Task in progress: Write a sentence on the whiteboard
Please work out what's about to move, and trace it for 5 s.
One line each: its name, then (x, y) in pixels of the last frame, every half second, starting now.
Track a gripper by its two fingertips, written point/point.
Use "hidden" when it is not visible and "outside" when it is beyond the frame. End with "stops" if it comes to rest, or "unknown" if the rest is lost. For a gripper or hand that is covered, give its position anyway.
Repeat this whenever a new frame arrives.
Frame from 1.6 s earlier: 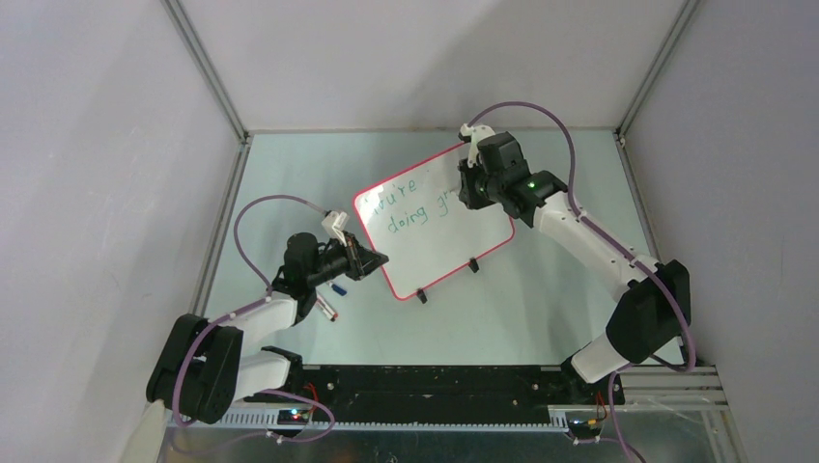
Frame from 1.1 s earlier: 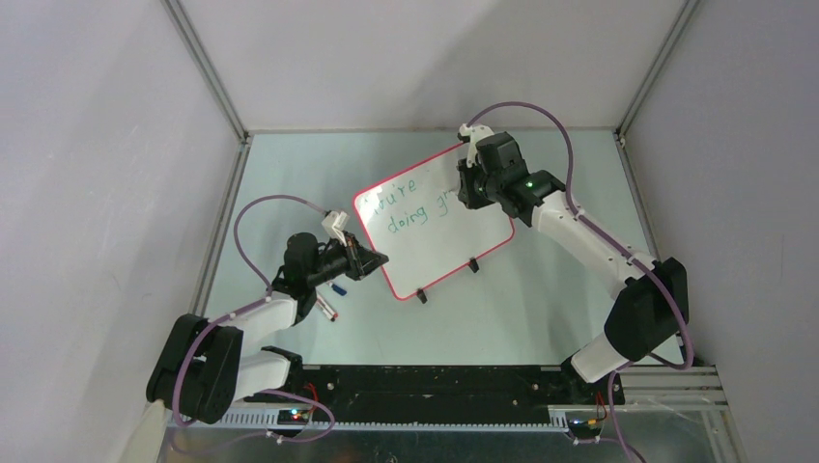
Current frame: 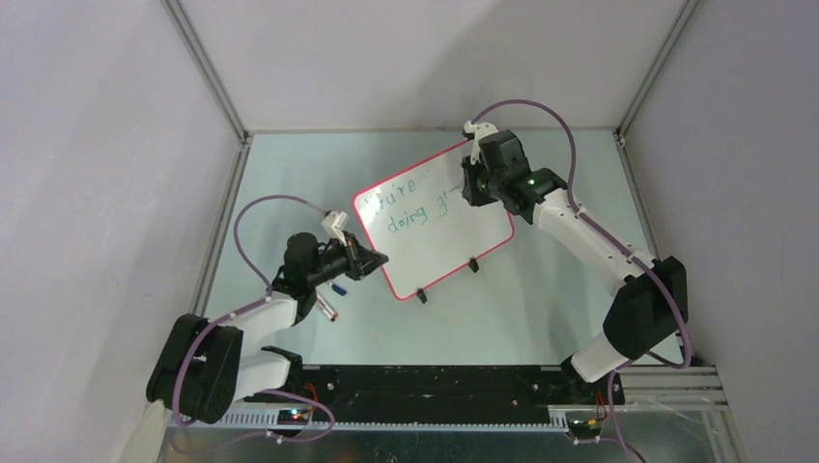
green-ink marker: (470, 192) (469, 191) (468, 190) (467, 188) (466, 189) (465, 197) (465, 203) (467, 206) stops
robot's right gripper: (466, 193)/(468, 192) (465, 192)/(467, 191) (464, 192)/(467, 191) (462, 189)/(464, 189) (459, 191)/(461, 190) (461, 200)/(463, 199) (462, 204)/(464, 203) (463, 207)/(465, 207) stops

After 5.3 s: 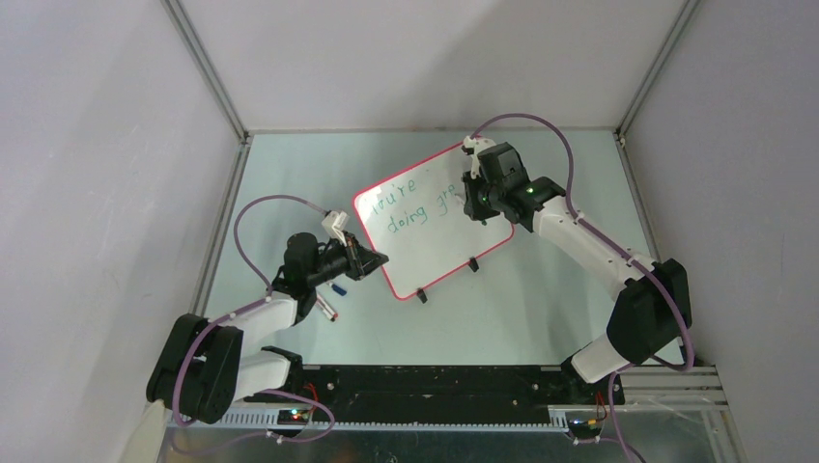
green-ink marker: (471, 207) (471, 207) (469, 209) (470, 208) (473, 206) (470, 206) (461, 220) (469, 222) (475, 222) (468, 227) (454, 232)
robot's left gripper: (384, 256)/(385, 257) (384, 256)/(385, 257) (384, 256)/(385, 257) (384, 256)/(385, 257) (384, 256)/(385, 257) (363, 255)/(377, 258) (341, 256)/(361, 259) (349, 219)/(380, 228) (385, 194)/(417, 225) (418, 194)/(433, 228) (433, 212)/(441, 245)
robot's right gripper: (468, 209)/(470, 209) (467, 210)/(469, 209) (465, 211)/(468, 210) (466, 211)/(469, 211) (470, 209)/(472, 209) (466, 206)/(468, 205) (456, 217)/(458, 216) (464, 226)/(466, 225) (470, 224)/(472, 223) (466, 228)/(468, 228) (449, 233)/(451, 233)

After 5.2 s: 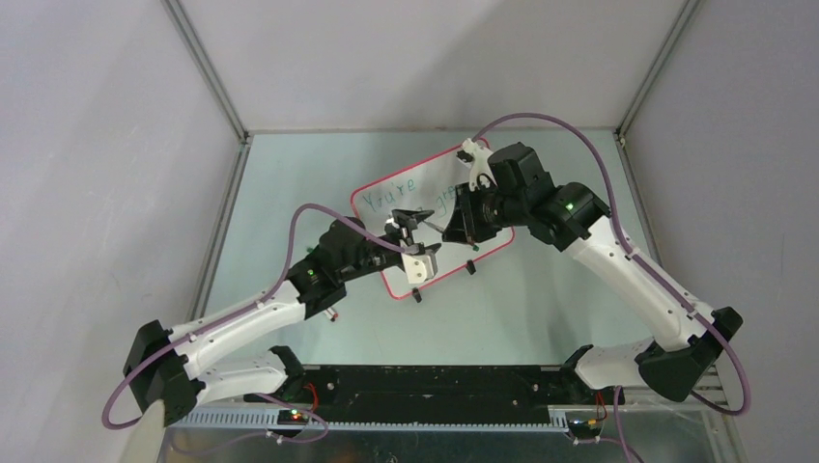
green-ink marker: (449, 234) (450, 234) (450, 233) (450, 233) (450, 233) (450, 233) (449, 233) (448, 233) (465, 223) (489, 204) (492, 194)
robot's left gripper: (435, 213)/(442, 243) (441, 230)/(441, 233) (442, 236)/(442, 236) (443, 234)/(443, 234) (443, 234)/(443, 234) (442, 234)/(442, 234) (441, 235)/(441, 235) (441, 236)/(441, 236) (424, 211)/(443, 250) (353, 223)/(388, 236) (352, 254)/(379, 256)
robot's right gripper: (445, 236)/(447, 235) (443, 238)/(445, 237) (436, 238)/(449, 233) (442, 229)/(447, 227) (441, 229)/(446, 227) (441, 233)/(449, 230) (441, 234)/(446, 232) (442, 234)/(444, 234) (460, 221)/(462, 220) (488, 201)/(491, 201) (483, 191)/(485, 191)

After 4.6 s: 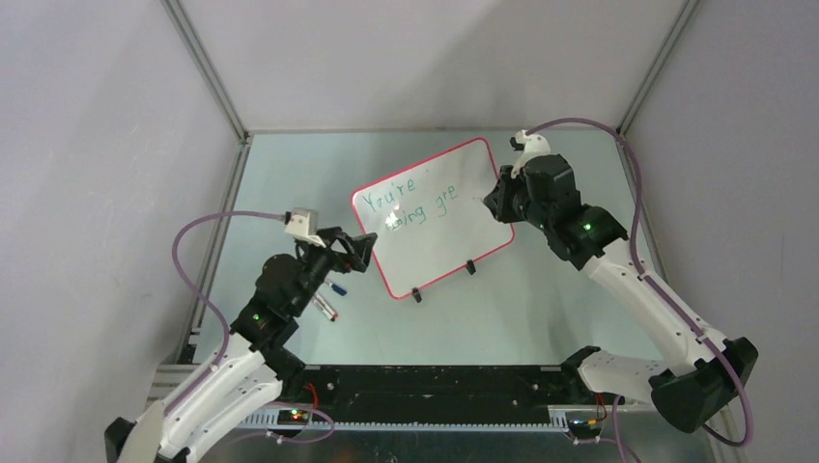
robot's left gripper: (343, 228)/(376, 234) (354, 258)/(380, 260) (358, 253)/(382, 262) (366, 257)/(389, 267) (364, 250)/(389, 259) (372, 249)/(394, 255) (378, 254)/(392, 258) (378, 257)/(385, 259) (378, 256)/(381, 257) stops
robot's right gripper: (488, 199)/(490, 199) (482, 190)/(484, 189) (486, 183)/(488, 182) (485, 182)/(487, 182) (483, 184)/(485, 184) (482, 185)/(484, 184) (482, 188)/(484, 188) (481, 190)/(483, 190) (477, 192)/(479, 192) (477, 193)/(479, 192) (480, 186)/(482, 186)

